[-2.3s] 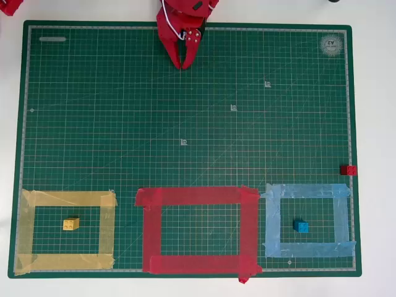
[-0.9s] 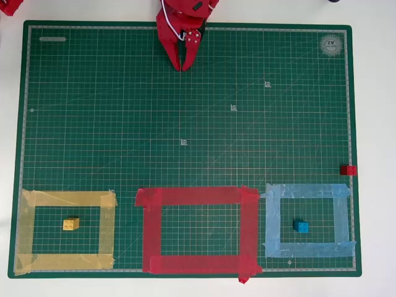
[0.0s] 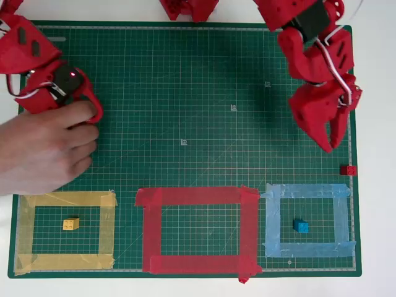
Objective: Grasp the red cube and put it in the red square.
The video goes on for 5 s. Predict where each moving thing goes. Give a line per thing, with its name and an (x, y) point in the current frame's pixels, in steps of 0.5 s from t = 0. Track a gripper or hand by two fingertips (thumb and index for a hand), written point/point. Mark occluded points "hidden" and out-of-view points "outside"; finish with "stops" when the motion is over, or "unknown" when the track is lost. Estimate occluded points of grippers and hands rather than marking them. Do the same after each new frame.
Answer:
human hand: (38, 109)/(92, 108) (80, 132)/(126, 130) (82, 130)/(133, 125) (88, 132)/(138, 125) (91, 137)/(140, 130) (90, 141)/(139, 135) (88, 145)/(138, 138) (89, 146)/(137, 140) (90, 146)/(136, 143) (92, 148)/(132, 146) (72, 148)/(113, 145)
gripper: (333, 150)/(335, 149) (355, 169)/(357, 168) (341, 166)/(353, 157) (345, 170)/(361, 158) (350, 173)/(365, 160) (352, 175)/(368, 163) (353, 178)/(368, 166) (351, 178)/(366, 166) (344, 180)/(359, 168) (344, 181)/(357, 169) (344, 180)/(349, 175)

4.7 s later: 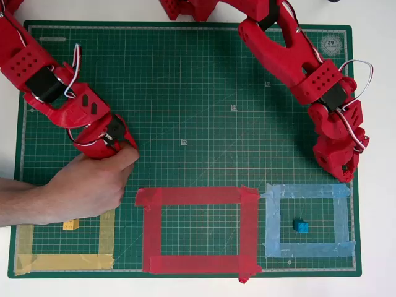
red cube: (347, 173) (346, 173) (304, 197) (251, 216) (207, 222) (189, 218) (202, 217) stops
human hand: (92, 149)/(129, 148) (58, 146)/(101, 143) outside outside outside outside outside outside outside outside outside
gripper: (344, 180)/(349, 176) (343, 180)/(349, 175) (321, 205)/(330, 201) (204, 221)/(213, 221) (178, 232)/(186, 232) (186, 219)/(194, 220) (198, 217)/(205, 217) (200, 217)/(209, 216) (200, 213)/(218, 213) (187, 176)/(207, 175) (184, 107)/(186, 107)

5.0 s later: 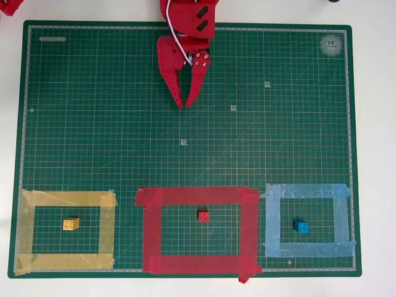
gripper: (184, 107)/(186, 107) (180, 87)/(181, 88) (180, 69)/(181, 70) stops

